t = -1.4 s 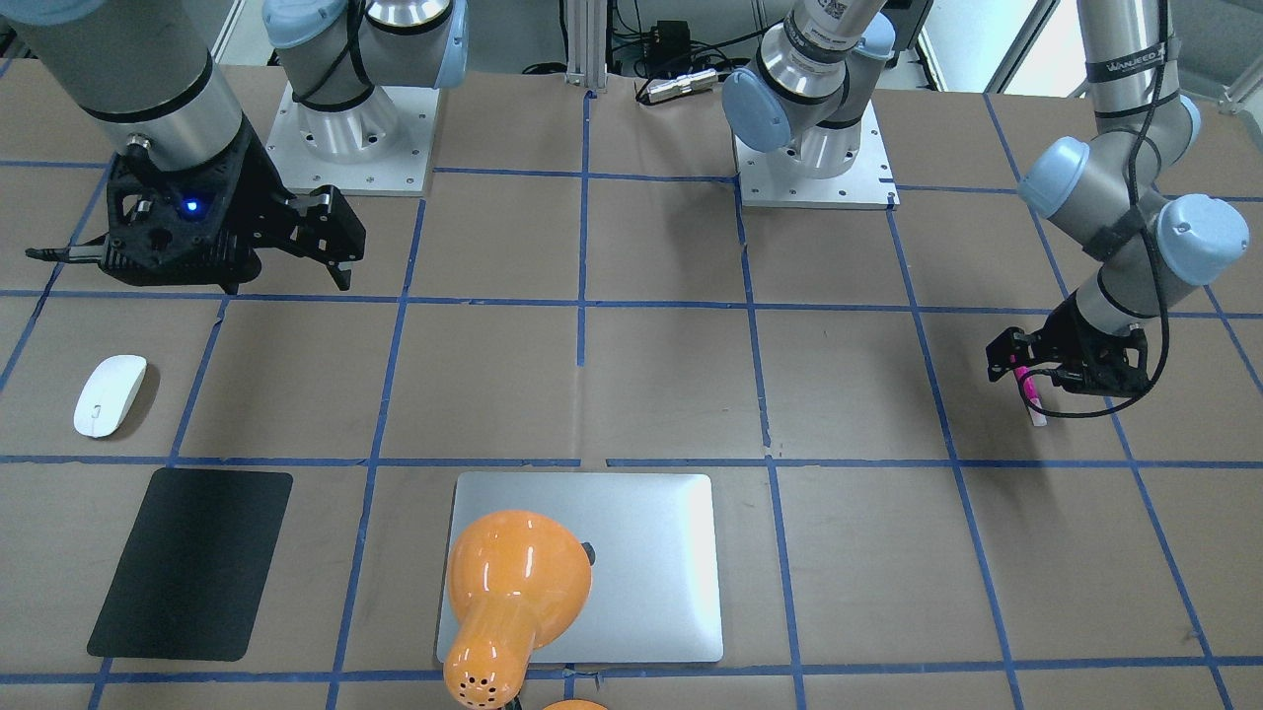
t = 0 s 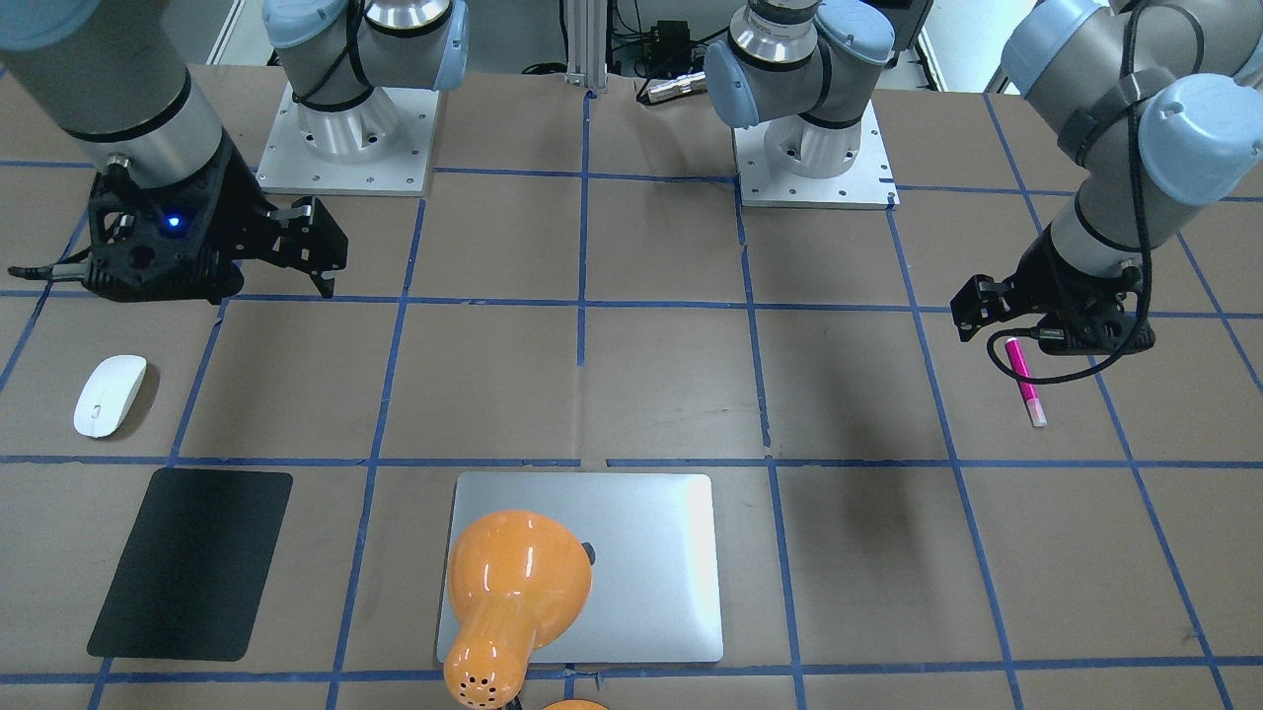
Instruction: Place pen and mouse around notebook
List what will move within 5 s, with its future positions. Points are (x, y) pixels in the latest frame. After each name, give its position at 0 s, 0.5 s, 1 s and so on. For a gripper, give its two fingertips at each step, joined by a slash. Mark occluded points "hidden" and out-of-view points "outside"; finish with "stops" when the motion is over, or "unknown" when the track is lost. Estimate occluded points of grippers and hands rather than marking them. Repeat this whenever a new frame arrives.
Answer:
white computer mouse: (111, 394) (111, 394) (111, 394) (111, 394) (111, 394) (111, 447) (126, 501) (178, 554) (195, 560) stops
pink pen: (1026, 383) (1026, 383) (1026, 383) (1025, 383) (1022, 383) (991, 386) (930, 389) (795, 389) (628, 375) (610, 376) (593, 377)
robot's left gripper: (1044, 345)/(978, 345) (1055, 377)/(996, 375) (1050, 385)/(1002, 383) (1033, 388)/(1009, 387) (1023, 389)/(1011, 389) (1014, 390)/(1002, 390) (926, 396)/(916, 401) (744, 384)/(737, 393) (611, 373)/(607, 384) (586, 376)/(582, 388) (637, 339)/(600, 383)
robot's right gripper: (278, 312)/(181, 318) (149, 385)/(67, 388) (142, 387)/(69, 388) (150, 392)/(79, 392) (147, 392)/(83, 392) (127, 413)/(78, 413) (183, 527)/(128, 527) (224, 554)/(171, 555) (231, 549)/(158, 551) (230, 517)/(141, 522) (290, 370)/(188, 375)

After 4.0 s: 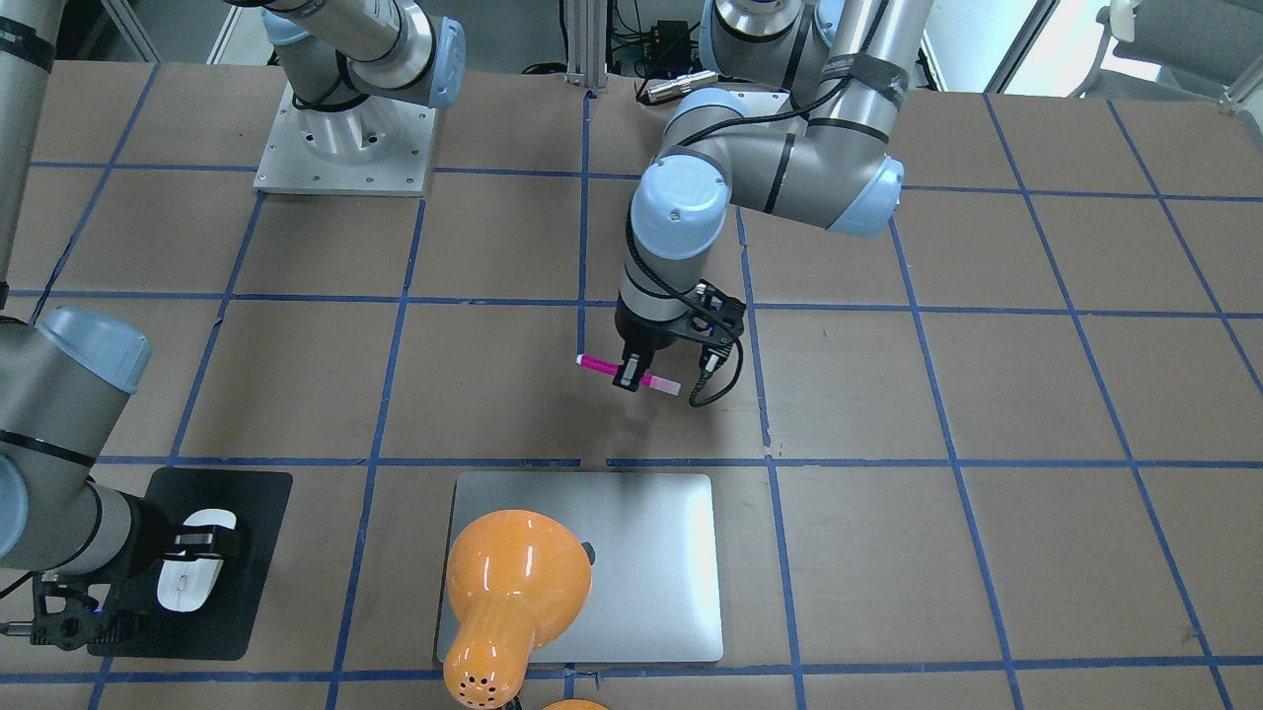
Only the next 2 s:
pink pen: (628, 375) (610, 376) (593, 377) (578, 379) (578, 379)
robot's left gripper: (611, 373)/(607, 384) (586, 376)/(582, 388) (637, 339)/(600, 383) (770, 272)/(689, 289) (864, 236)/(771, 235)
robot's right gripper: (231, 549)/(158, 551) (230, 517)/(141, 522) (290, 370)/(188, 375) (332, 271)/(227, 272) (339, 269)/(230, 266)

